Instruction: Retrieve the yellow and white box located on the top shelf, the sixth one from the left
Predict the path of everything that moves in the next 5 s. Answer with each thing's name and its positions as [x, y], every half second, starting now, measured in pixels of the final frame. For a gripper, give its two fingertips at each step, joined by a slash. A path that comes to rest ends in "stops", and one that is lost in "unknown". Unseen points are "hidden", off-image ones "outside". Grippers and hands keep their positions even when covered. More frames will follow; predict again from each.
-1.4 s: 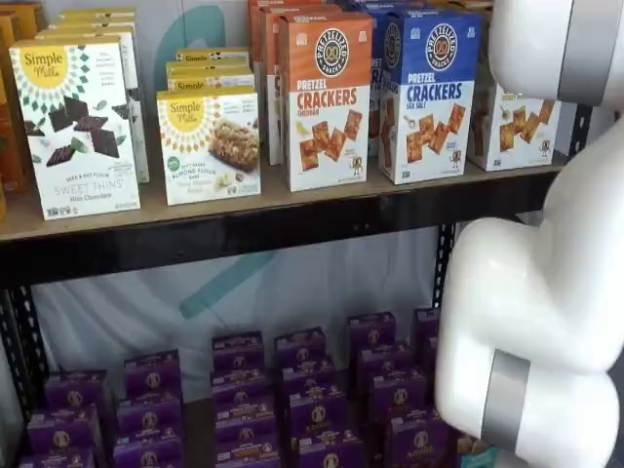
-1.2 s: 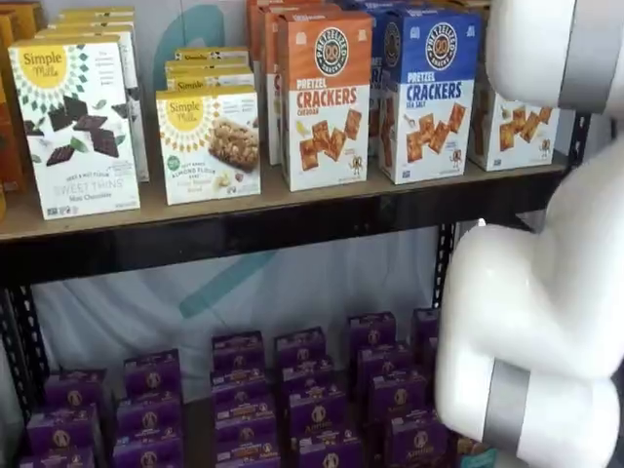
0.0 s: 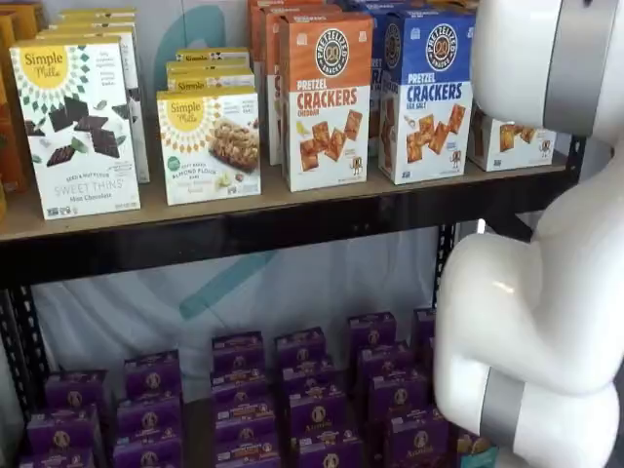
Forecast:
yellow and white cracker box: [519, 88] [519, 88] [519, 88] [520, 88] [522, 88] [522, 88] [523, 88] [524, 88] [526, 88] [528, 85] [544, 87]
robot gripper: [507, 100]/[594, 96] [504, 82]/[588, 77] [500, 68]/[583, 64] [498, 64]/[577, 59] [499, 62]/[570, 58] [500, 62]/[570, 58] [501, 62]/[570, 58] [501, 62]/[571, 58] [502, 62]/[571, 58] [506, 62]/[576, 58] [522, 64]/[595, 60]

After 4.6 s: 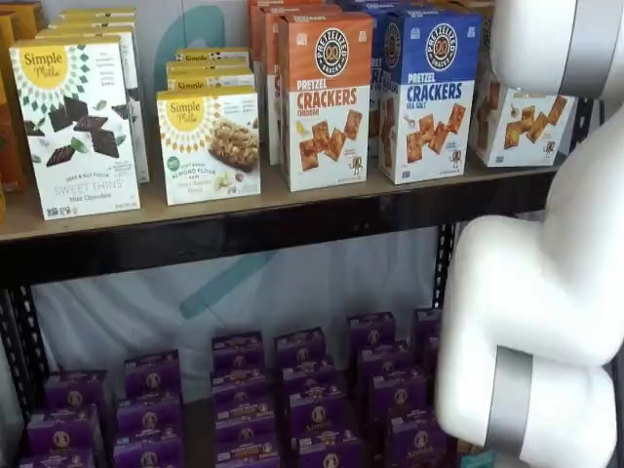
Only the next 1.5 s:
yellow and white cracker box: [528, 85] [548, 92] [560, 120] [541, 149]
robot gripper: [507, 61]/[577, 58] [525, 69]/[599, 65] [532, 96]/[612, 91] [509, 127]/[595, 121]

